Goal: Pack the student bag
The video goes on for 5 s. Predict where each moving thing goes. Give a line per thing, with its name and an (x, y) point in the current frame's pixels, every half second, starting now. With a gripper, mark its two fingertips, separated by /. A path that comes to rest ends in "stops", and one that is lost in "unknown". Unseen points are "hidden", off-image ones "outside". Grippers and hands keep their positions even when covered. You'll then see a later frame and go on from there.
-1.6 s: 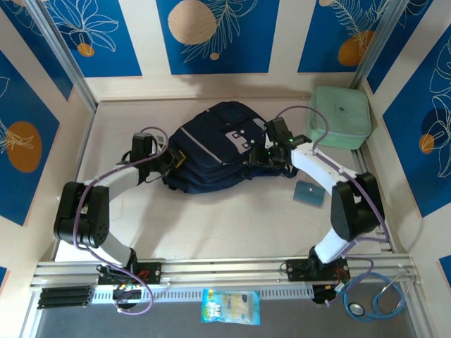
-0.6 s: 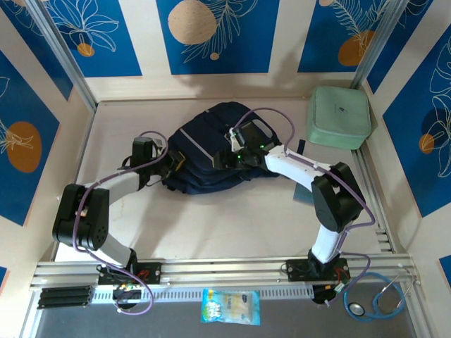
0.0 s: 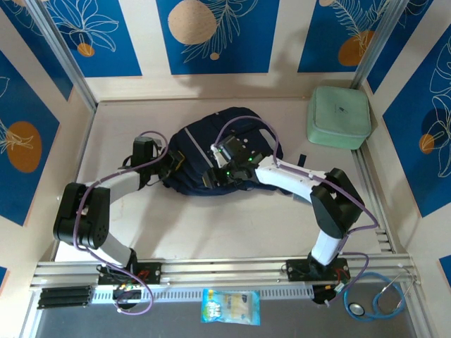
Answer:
navy blue backpack: (223, 151) (215, 150) (206, 148) (199, 146) (199, 146) (200, 146) (201, 146) stops
robot's left gripper: (183, 160)/(184, 158) (184, 159)/(185, 157) (182, 164)/(182, 164) (199, 182)/(205, 178) (202, 142)/(210, 140) (213, 141)/(217, 140) (214, 142)/(217, 140) (216, 143)/(219, 141) (213, 141)/(220, 137) (202, 159)/(214, 159) (205, 173)/(211, 173)
robot's right gripper: (209, 181)/(221, 175) (220, 176)/(221, 175) (223, 164)/(223, 164) (229, 152)/(229, 151) (228, 151)/(229, 151) (227, 156)/(227, 155) (222, 166)/(223, 166) (215, 171)/(215, 171) (215, 176)/(223, 174) (235, 164)/(246, 166) (237, 164)/(247, 168)

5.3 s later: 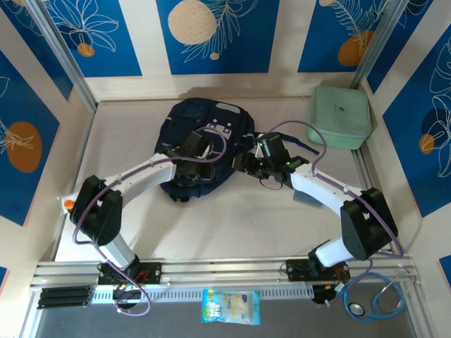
navy blue backpack: (204, 144) (205, 146) (206, 148) (207, 151) (211, 151) (217, 150) (225, 149) stops
robot's left gripper: (205, 173)/(210, 173) (208, 172)/(209, 172) (216, 173)/(216, 173) (226, 174)/(226, 174) (207, 173)/(208, 173) (196, 172)/(196, 172) (220, 173)/(220, 173) (220, 174)/(220, 174) (220, 174)/(220, 174) (210, 175)/(210, 175) (200, 164)/(200, 164)
robot's right gripper: (236, 164)/(247, 168) (233, 163)/(242, 167) (229, 156)/(235, 163) (231, 154)/(234, 157) (237, 155)/(237, 155) (249, 145)/(255, 149) (249, 157)/(256, 165) (242, 155)/(248, 161) (241, 154)/(248, 163) (242, 158)/(244, 160) (244, 155)/(246, 157)

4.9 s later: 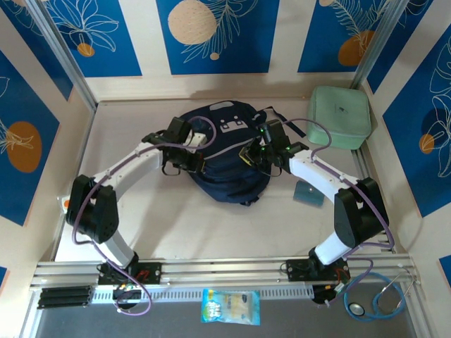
small teal wallet: (309, 194) (309, 194) (309, 194) (309, 194) (309, 193) (299, 193) (297, 193) (289, 193) (285, 190) (288, 173) (287, 169)
robot's left gripper: (200, 167)/(200, 167) (191, 159)/(199, 161) (170, 146)/(192, 150) (167, 144)/(191, 148) (167, 147)/(191, 151) (172, 145)/(195, 149) (174, 146)/(198, 150) (179, 143)/(202, 147) (189, 141)/(210, 145) (219, 148)/(233, 160) (232, 156)/(237, 164)
robot's right gripper: (244, 155)/(245, 157) (251, 153)/(262, 159) (300, 181)/(313, 190) (296, 170)/(308, 178) (285, 176)/(297, 184) (282, 185)/(294, 193) (304, 189)/(312, 195) (296, 189)/(302, 194) (295, 191)/(296, 191) (299, 170)/(299, 171) (297, 170)/(297, 170)

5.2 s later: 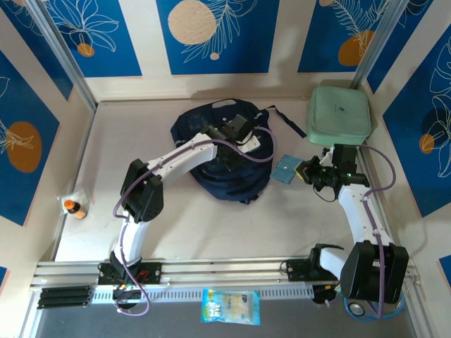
small teal wallet: (287, 170) (282, 163) (257, 156) (242, 147) hidden hidden hidden hidden hidden hidden hidden
robot's left gripper: (232, 156)/(235, 160) (231, 146)/(232, 147) (235, 142)/(235, 142) (234, 140)/(234, 140) (232, 143)/(241, 151) (199, 151)/(216, 155) (198, 152)/(207, 149) (205, 152)/(205, 151) (198, 161)/(198, 160) (201, 160)/(201, 160) (206, 158)/(206, 158)
robot's right gripper: (297, 170)/(297, 170) (293, 165)/(293, 165) (268, 155)/(268, 156) (249, 140)/(252, 147) (262, 152)/(267, 160) (257, 160)/(267, 168) (243, 158)/(254, 164) (245, 163)/(250, 166) (239, 151)/(245, 153) (235, 158)/(246, 159) (215, 175)/(221, 175)

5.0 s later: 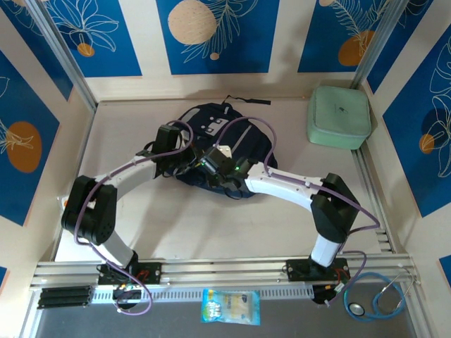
navy blue backpack: (224, 150) (224, 148) (224, 147) (223, 146) (223, 146) (222, 146) (218, 147) (199, 148) stops
robot's left gripper: (206, 158)/(206, 158) (207, 156)/(207, 156) (209, 156)/(209, 156) (210, 155)/(210, 155) (210, 154)/(210, 154) (209, 155)/(209, 155) (195, 153)/(200, 149) (174, 163)/(181, 156) (171, 165)/(175, 160) (175, 163)/(176, 161) (176, 162)/(177, 162)
robot's right gripper: (215, 175)/(221, 175) (218, 171)/(224, 171) (224, 171)/(227, 171) (237, 172)/(240, 172) (234, 172)/(240, 171) (248, 170)/(250, 170) (238, 166)/(238, 166) (197, 170)/(197, 170) (193, 171)/(194, 171) (197, 173)/(197, 173) (233, 159)/(233, 159)

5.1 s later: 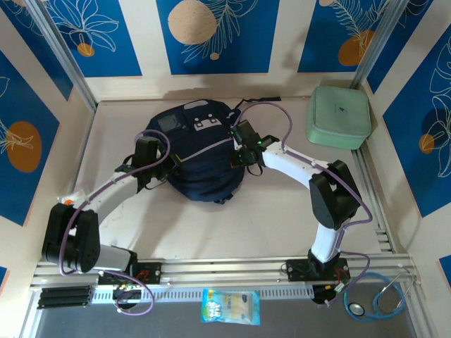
navy blue backpack: (198, 148) (210, 153) (203, 154) (202, 153) (203, 152) (204, 152) (206, 152) stops
robot's left gripper: (177, 163)/(177, 162) (173, 158)/(174, 157) (158, 160)/(164, 156) (166, 166)/(171, 162) (172, 165)/(172, 165) (172, 164)/(172, 164) (160, 165)/(171, 159) (121, 154)/(146, 148) (114, 170)/(139, 165) (121, 165)/(146, 162) (127, 164)/(152, 162)
robot's right gripper: (236, 159)/(236, 159) (219, 181)/(219, 181) (193, 182)/(193, 181) (191, 180)/(191, 179) (204, 182)/(204, 182) (227, 170)/(227, 170) (236, 163)/(240, 162) (273, 139)/(297, 140) (310, 166)/(335, 176) (300, 162)/(324, 167) (292, 160)/(315, 162)

